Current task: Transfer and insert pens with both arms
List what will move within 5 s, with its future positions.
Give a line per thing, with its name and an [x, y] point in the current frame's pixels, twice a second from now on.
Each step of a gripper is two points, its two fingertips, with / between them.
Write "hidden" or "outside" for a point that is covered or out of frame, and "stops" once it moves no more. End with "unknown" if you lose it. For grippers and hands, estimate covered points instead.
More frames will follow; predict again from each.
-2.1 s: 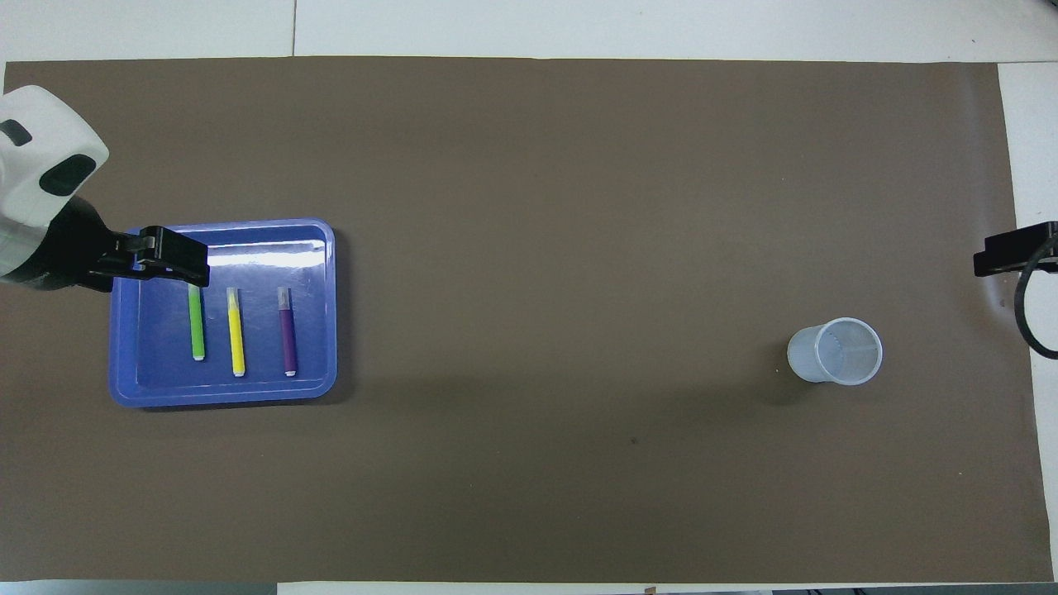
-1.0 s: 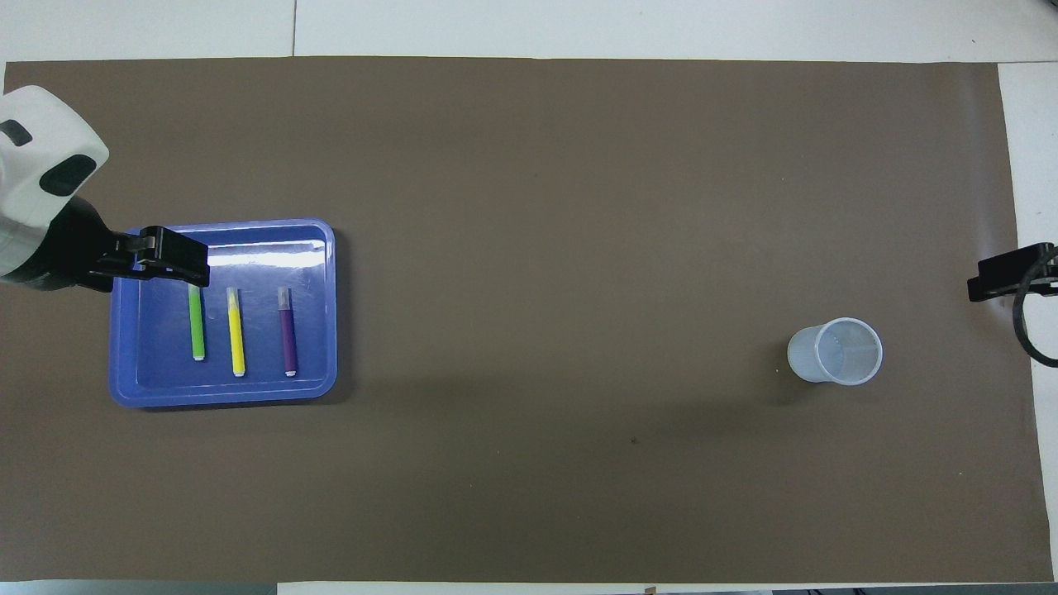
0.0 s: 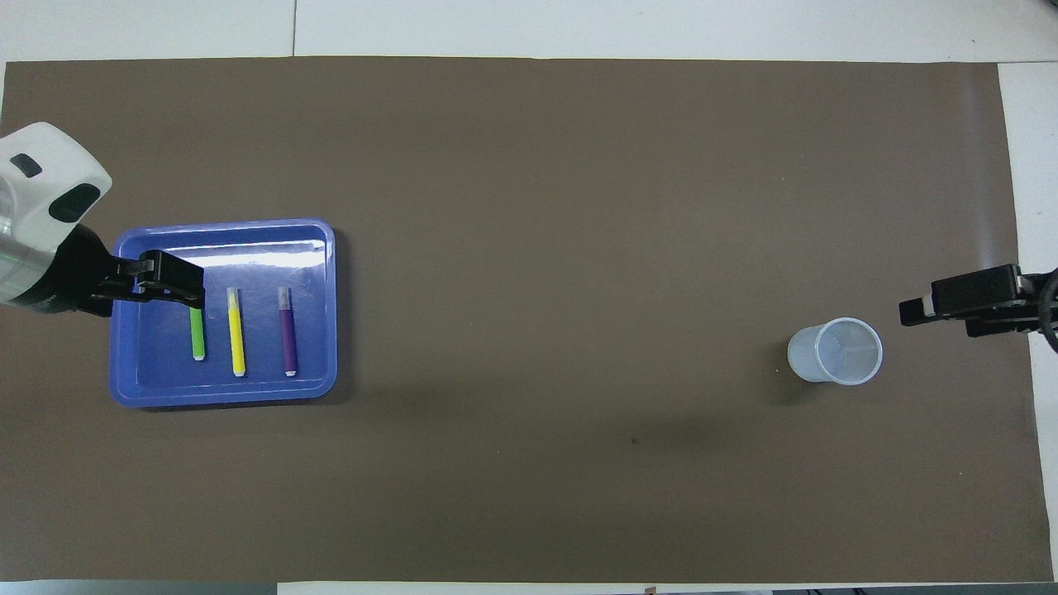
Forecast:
robot's left gripper: [196, 297]/[109, 305] [165, 323]/[87, 331] [174, 329]/[110, 330] [192, 316]/[131, 312] [191, 311]/[130, 307] [203, 309]/[150, 304] [212, 311]/[167, 306] [209, 313]/[170, 307] [201, 312]/[182, 309] [196, 311]/[186, 310] [188, 303]/[178, 302]
robot's right gripper: [971, 322]/[908, 311] [913, 346]/[867, 320] [911, 344]/[865, 318] [910, 344]/[863, 318] [907, 343]/[861, 317] [897, 342]/[853, 315] stops

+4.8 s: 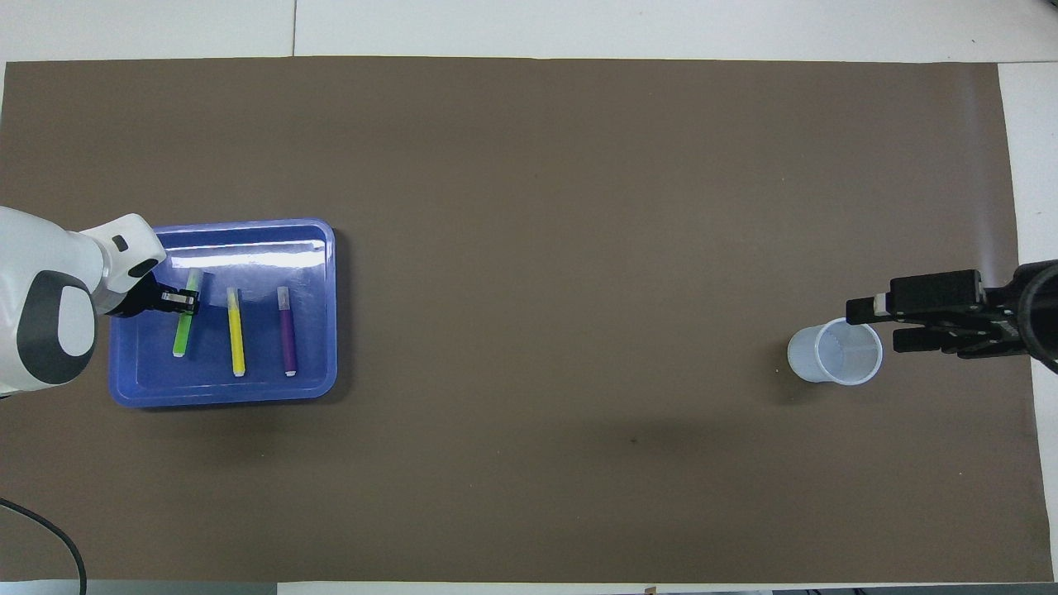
green pen: [187, 312] [178, 305] [272, 295] [355, 303] [458, 307] [523, 300] [552, 296] stops
robot's left gripper: [191, 306]/[181, 305] [184, 294]/[173, 295] [269, 275]/[259, 282] [393, 295]/[386, 308] [479, 298]/[477, 312] [516, 287]/[517, 301] [538, 288]/[539, 303] stops
robot's right gripper: [892, 340]/[848, 313] [891, 338]/[848, 311] [876, 337]/[838, 308] [844, 337]/[808, 302] [746, 318]/[710, 271] [658, 312]/[610, 273] [606, 305]/[558, 270] [601, 296]/[558, 265] [590, 293]/[554, 267] [579, 290]/[557, 274] [584, 287]/[561, 271]

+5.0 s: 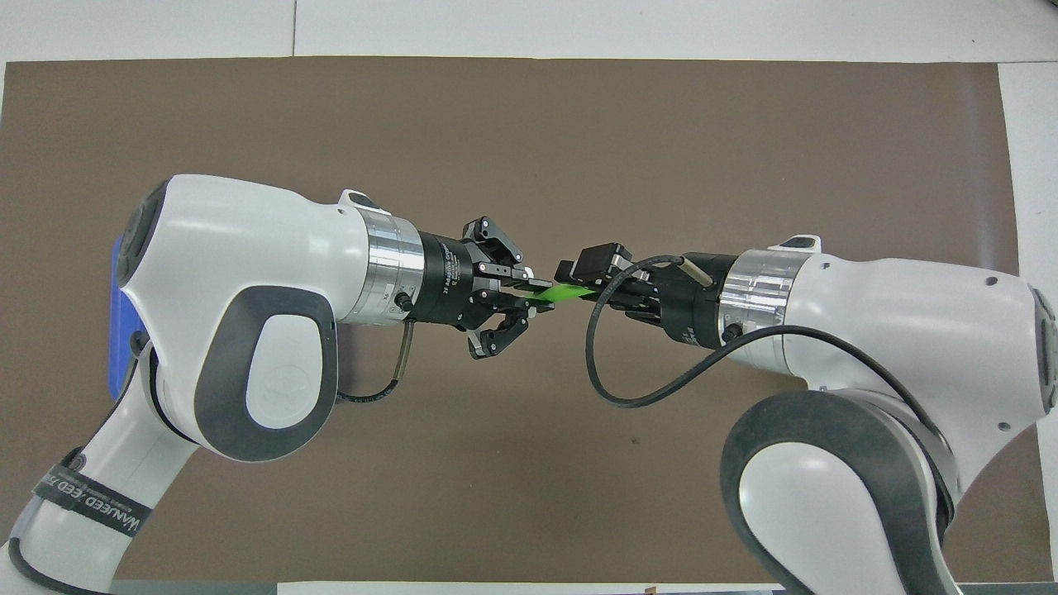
green pen: [555, 294] [554, 294] [552, 291] [664, 343] [830, 362] [857, 353] [857, 347] [838, 340] stops
robot's left gripper: [544, 286]/[545, 301] [542, 284]/[544, 298] [542, 279]/[545, 303] [508, 236]/[511, 319] [422, 242]/[400, 318] [323, 266]/[270, 312] [249, 307]/[188, 311] [252, 318]/[195, 309] [255, 323]/[209, 315] [238, 317]/[226, 315] [237, 317]/[227, 316]
robot's right gripper: [583, 287]/[561, 271] [576, 284]/[566, 277] [576, 283]/[567, 276] [665, 323]/[654, 320] [882, 339]/[869, 342] [878, 325]/[866, 328] [871, 324]/[859, 327] [888, 321]/[842, 334] [884, 310]/[823, 328] [820, 304]/[766, 307] [748, 311]/[703, 286]

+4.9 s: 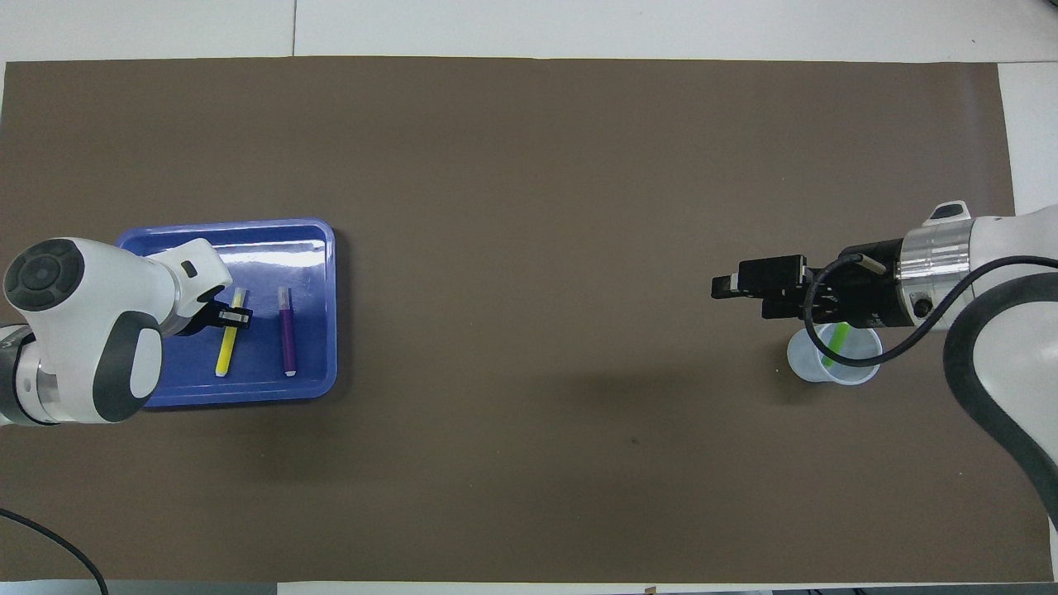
yellow pen: [230, 332] [213, 329] [234, 321] [315, 311] [427, 299] [496, 298] [518, 295] [522, 291] stops
robot's left gripper: [237, 317]/[227, 315] [222, 316]/[211, 315] [237, 304]/[225, 305] [343, 290]/[335, 301] [445, 286]/[442, 300] [496, 287]/[496, 301] [508, 282]/[508, 296] stops
robot's right gripper: [762, 308]/[715, 289] [713, 318]/[670, 280] [665, 312]/[621, 267] [651, 310]/[609, 263] [616, 305]/[570, 261] [583, 317]/[534, 277] [567, 314]/[525, 284] [559, 296]/[533, 278] [558, 290]/[536, 275] [560, 286]/[539, 271] [559, 280]/[549, 273]

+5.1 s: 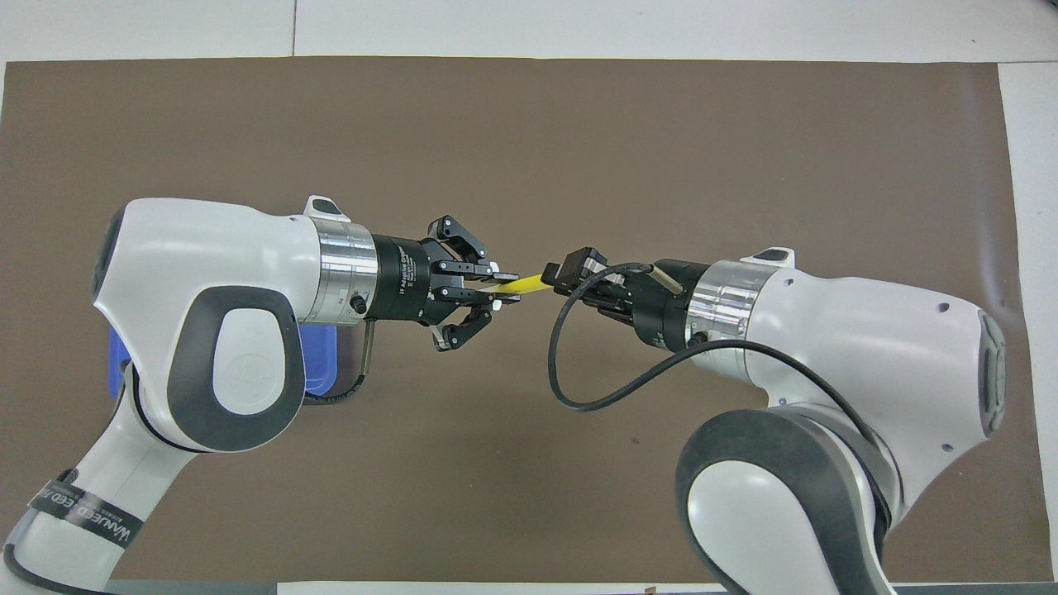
yellow pen: [526, 284] [532, 285] [713, 314] [860, 321] [850, 331] [848, 349] [841, 352] [841, 352] [841, 352] [841, 352] hidden
purple pen: hidden hidden [288, 331] [288, 331] [288, 331] [288, 331] [288, 331] [287, 331] [283, 329] [288, 314] [347, 296]
robot's left gripper: [511, 278]/[512, 292] [496, 256]/[498, 314] [394, 255]/[373, 328] [324, 287]/[271, 330] [301, 313]/[242, 322] [310, 325]/[253, 326] [311, 324]/[264, 325] [291, 322]/[280, 322] [289, 320]/[278, 320] [277, 299]/[266, 301] [382, 279]/[374, 290]
robot's right gripper: [560, 280]/[550, 273] [569, 281]/[559, 274] [761, 314]/[749, 315] [885, 297]/[872, 304] [868, 315]/[856, 320] [889, 319]/[853, 335] [867, 295]/[806, 317] [755, 309]/[699, 300] [698, 304]/[648, 277] [619, 313]/[575, 265] [603, 314]/[558, 265]

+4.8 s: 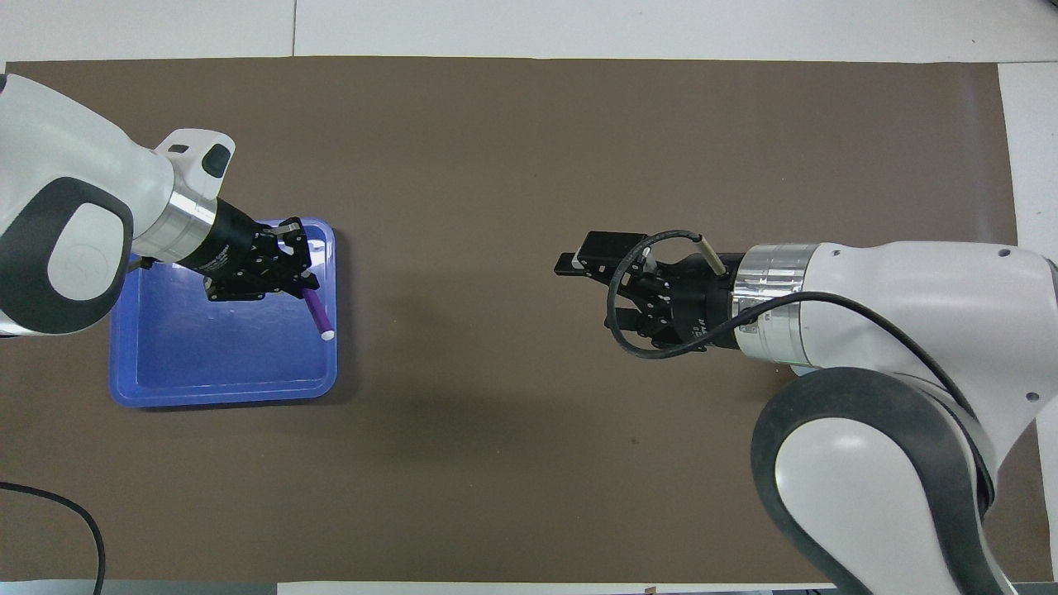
purple pen: [311, 301] [409, 287] [482, 279] [502, 283] [506, 281] [508, 276] [508, 276] [508, 276] [508, 275] [508, 274] [597, 302]
robot's left gripper: [332, 280]/[322, 288] [442, 267]/[438, 281] [476, 274]/[475, 287] [494, 276]/[493, 290] [494, 274]/[494, 288] [492, 270]/[492, 285] [492, 270]/[492, 284] [493, 269]/[492, 283] [493, 269]/[493, 283] [492, 263]/[492, 284] [481, 234]/[478, 315]
robot's right gripper: [608, 314]/[563, 265] [577, 314]/[530, 269] [572, 311]/[529, 271] [545, 305]/[513, 278] [549, 289]/[525, 267] [551, 282]/[528, 260] [549, 279]/[528, 259] [547, 275]/[530, 257] [540, 269]/[529, 258] [539, 269]/[530, 260] [594, 293]/[583, 289]

